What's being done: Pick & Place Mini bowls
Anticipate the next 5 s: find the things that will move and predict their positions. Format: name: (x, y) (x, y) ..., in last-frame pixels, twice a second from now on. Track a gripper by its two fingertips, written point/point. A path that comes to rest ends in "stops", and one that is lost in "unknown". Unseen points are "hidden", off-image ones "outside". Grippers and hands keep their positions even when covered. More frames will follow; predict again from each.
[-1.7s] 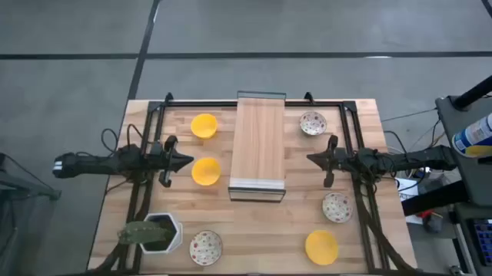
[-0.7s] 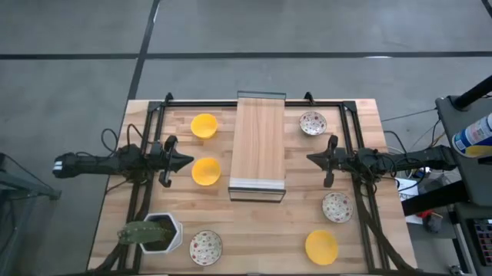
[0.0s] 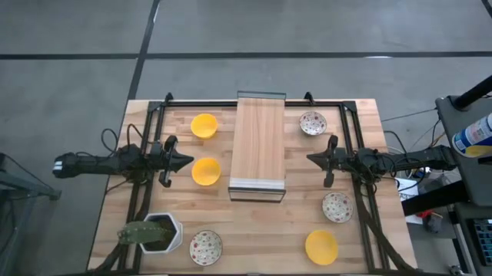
white floral mini bowl: (313, 123) (313, 123) (313, 123) (313, 123) (313, 123) (313, 123) (313, 123) (313, 123) (312, 120) (314, 110) (302, 100)
robot's right gripper: (306, 156)/(306, 156) (307, 158)/(307, 158) (319, 136)/(319, 136) (315, 136)/(315, 136) (317, 135)/(323, 129) (322, 126)/(332, 129) (320, 124)/(329, 127) (319, 126)/(325, 128) (323, 124)/(323, 124) (323, 114)/(323, 114) (311, 106)/(311, 106)

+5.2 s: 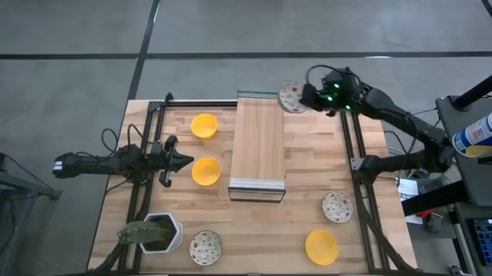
white floral mini bowl: (294, 97) (264, 101) (260, 109) stops
robot's right gripper: (298, 101)/(298, 102) (272, 103)/(272, 103) (266, 112)/(267, 112) (270, 111)/(270, 111) (270, 111)/(270, 111) (268, 112)/(273, 111) (264, 112)/(272, 110) (264, 104)/(272, 100) (284, 126)/(289, 118) (306, 155)/(307, 146) (330, 183)/(329, 173)

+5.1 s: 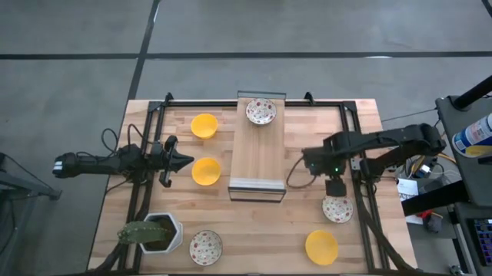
white floral mini bowl: (337, 208) (337, 208) (337, 208) (337, 210) (334, 211) (331, 202) (310, 175) (283, 133) (265, 111) (261, 104) (262, 104)
robot's right gripper: (331, 188)/(330, 179) (333, 198)/(332, 188) (333, 200)/(332, 191) (334, 199)/(334, 198) (335, 199)/(335, 199) (335, 192)/(335, 192) (319, 170)/(319, 170) (295, 130)/(295, 130) (273, 104)/(273, 104) stops

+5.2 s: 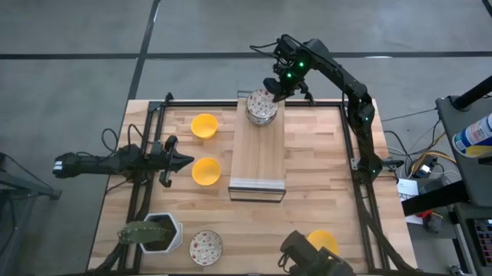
robot's left gripper: (194, 160)/(194, 160) (194, 160)/(194, 160) (194, 160)/(194, 160) (194, 160)/(194, 160) (194, 160)/(194, 160) (191, 156)/(191, 156) (185, 142)/(184, 142) (204, 156)/(205, 157) (211, 177)/(214, 181) (208, 209)/(208, 216) (211, 219)/(211, 226)
robot's right gripper: (274, 102)/(274, 102) (273, 105)/(273, 105) (274, 109)/(274, 109) (273, 109)/(274, 109) (269, 102)/(274, 102) (265, 96)/(270, 95) (255, 100)/(259, 98) (256, 129)/(258, 124) (270, 148)/(270, 142) (283, 127)/(286, 121) (281, 127)/(285, 122)

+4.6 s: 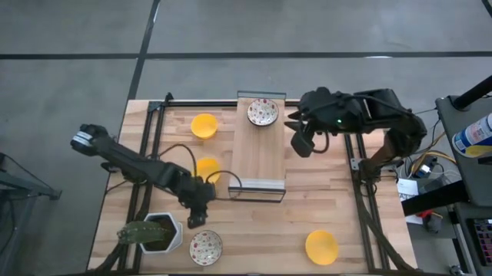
white floral mini bowl: (206, 248) (206, 248) (206, 248) (206, 248) (208, 238) (212, 223) (225, 176) (248, 124) (263, 105) stops
robot's left gripper: (208, 210)/(208, 217) (211, 221)/(210, 228) (209, 231)/(207, 239) (210, 230)/(209, 237) (209, 234)/(209, 234) (210, 218)/(210, 218) (222, 164)/(222, 164) (239, 110)/(239, 110) (255, 100)/(255, 100) (249, 101)/(249, 101) (249, 101)/(249, 102)
robot's right gripper: (285, 124)/(288, 118) (279, 129)/(283, 123) (277, 136)/(280, 132) (277, 139)/(279, 135) (277, 144)/(279, 140) (276, 144)/(278, 140) (274, 140)/(276, 138) (278, 125)/(280, 123) (283, 121)/(286, 119) stops

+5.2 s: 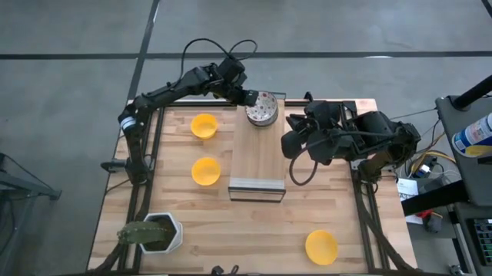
robot's left gripper: (250, 101)/(250, 101) (251, 104)/(251, 104) (251, 104)/(253, 104) (250, 102)/(254, 103) (247, 101)/(250, 102) (243, 104)/(246, 105) (244, 117)/(247, 120) (242, 133)/(244, 137) (239, 135)/(240, 139) stops
robot's right gripper: (287, 118)/(290, 116) (287, 118)/(290, 116) (287, 118)/(290, 116) (287, 118)/(290, 117) (287, 118)/(290, 117) (286, 141)/(288, 138) (291, 180)/(291, 177) (303, 201)/(303, 198) (325, 218)/(326, 214) (326, 242)/(327, 234) (326, 245)/(326, 239)

